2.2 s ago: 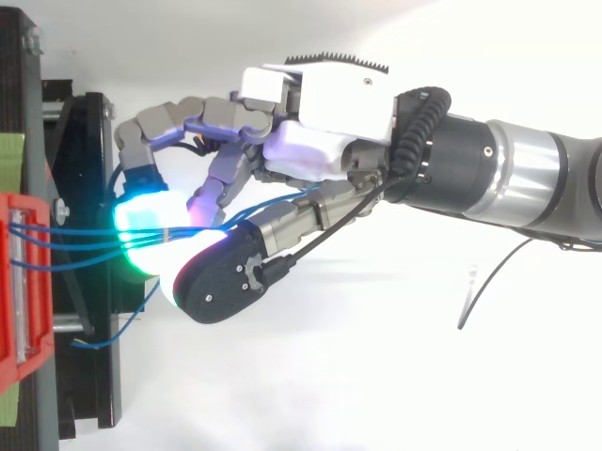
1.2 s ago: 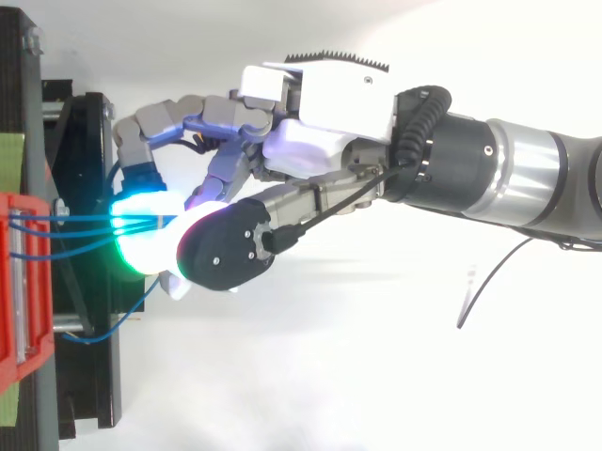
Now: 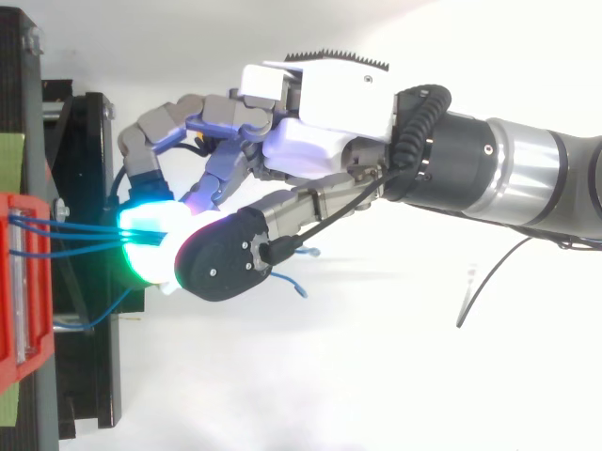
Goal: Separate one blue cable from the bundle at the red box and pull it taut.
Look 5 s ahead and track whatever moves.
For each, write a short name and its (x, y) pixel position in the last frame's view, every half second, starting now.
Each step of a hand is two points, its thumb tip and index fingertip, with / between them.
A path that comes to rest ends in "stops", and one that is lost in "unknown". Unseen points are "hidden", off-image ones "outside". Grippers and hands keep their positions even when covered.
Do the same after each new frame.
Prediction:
bundle of blue cables: (152, 244) (152, 246) (150, 244) (151, 245) (152, 247) (152, 245) (151, 235) stops
robot hand: (179, 275)/(155, 273) (183, 282)/(153, 275) (172, 261)/(148, 272) (178, 279)/(153, 273) (184, 297)/(158, 275) (188, 310)/(167, 273) (185, 260)/(160, 272) (175, 245)/(157, 270) (177, 271)/(159, 271) (172, 267)/(159, 272) (159, 238)/(158, 272)

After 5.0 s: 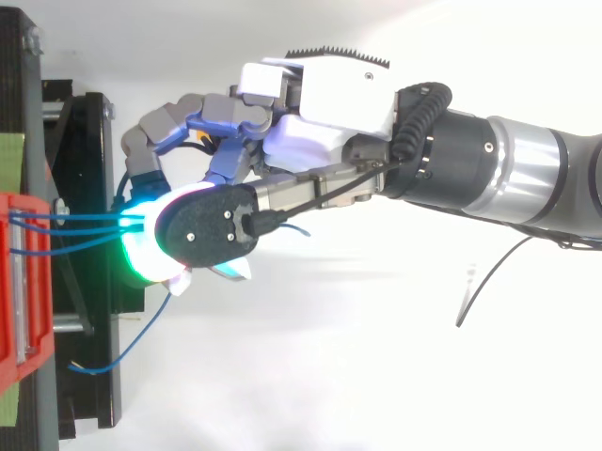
robot hand: (159, 238)/(158, 272) (172, 265)/(160, 274) (184, 270)/(162, 274) (177, 251)/(163, 274) (173, 260)/(164, 270) (176, 265)/(165, 266) (171, 257)/(166, 264) (171, 257)/(167, 262) (183, 270)/(166, 261) (160, 222)/(163, 262) (169, 245)/(162, 262)

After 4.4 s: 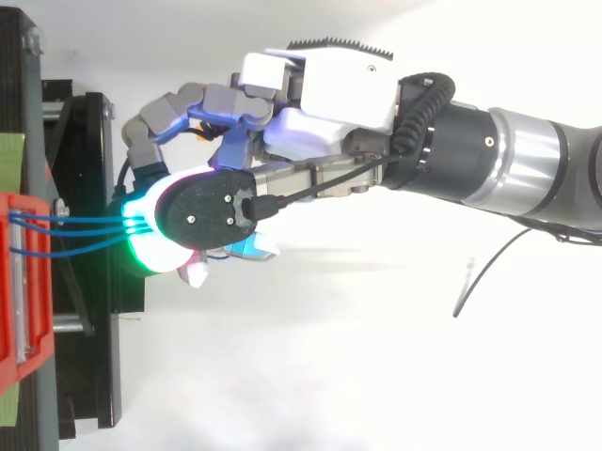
bundle of blue cables: (154, 226) (154, 233) (154, 239) (155, 240) (153, 231) (147, 201) (147, 201) (151, 210) (152, 215) (153, 227) (153, 232)
robot hand: (158, 218)/(163, 262) (167, 240)/(162, 262) (177, 253)/(162, 262) (183, 251)/(161, 263) (184, 285)/(159, 263) (160, 216)/(154, 260) (179, 203)/(156, 255) (166, 184)/(158, 231) (170, 199)/(157, 225) (176, 255)/(153, 242) (169, 278)/(154, 249)

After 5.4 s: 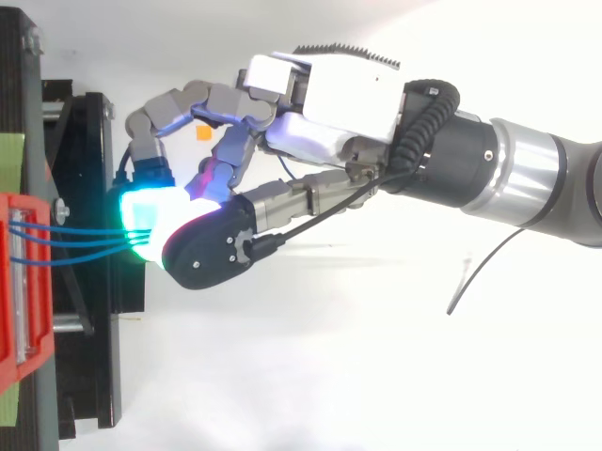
bundle of blue cables: (152, 234) (152, 242) (153, 246) (157, 245) (156, 243) (157, 239) (157, 234) stops
robot hand: (166, 268)/(155, 252) (173, 287)/(157, 255) (176, 290)/(160, 255) (165, 225)/(161, 255) (190, 313)/(164, 254) (180, 309)/(169, 252) (181, 306)/(167, 252) (188, 302)/(165, 249) (176, 279)/(164, 244) (168, 232)/(161, 244) (163, 254)/(161, 247)

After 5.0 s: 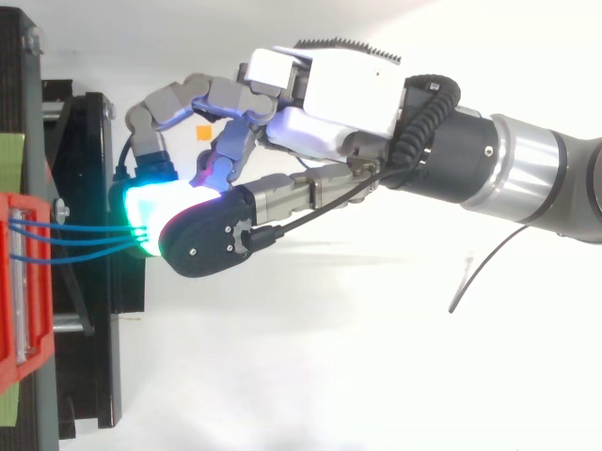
bundle of blue cables: (154, 230) (155, 243) (155, 246) (156, 250) (156, 247) (155, 243) (153, 211) (152, 201) (152, 202) (152, 207) (152, 207)
robot hand: (163, 254)/(161, 247) (172, 270)/(162, 250) (180, 291)/(160, 252) (171, 270)/(157, 252) (170, 227)/(153, 251) (180, 292)/(155, 252) (166, 262)/(153, 252) (169, 253)/(153, 252) (157, 229)/(153, 251) (157, 249)/(153, 252) (162, 248)/(154, 252)

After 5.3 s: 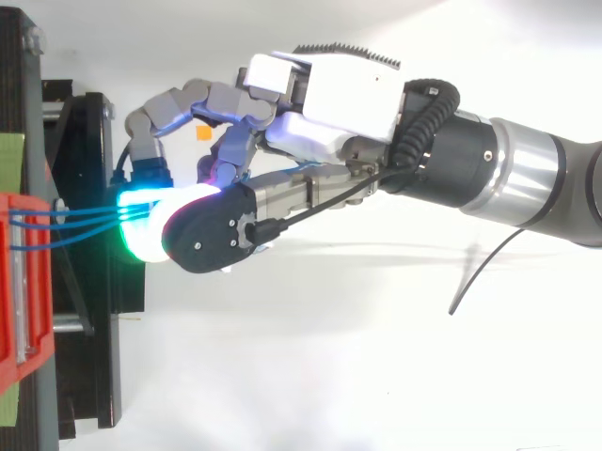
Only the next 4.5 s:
bundle of blue cables: (152, 207) (152, 206) (152, 207) (154, 210) (154, 209) (153, 209) (153, 210) (153, 211) (153, 214) (154, 234)
robot hand: (166, 248)/(154, 253) (161, 242)/(159, 252) (161, 208)/(160, 252) (164, 264)/(160, 253) (166, 245)/(159, 253) (163, 223)/(158, 252) (161, 219)/(159, 253) (158, 215)/(160, 254) (151, 233)/(160, 254) (166, 269)/(160, 254)

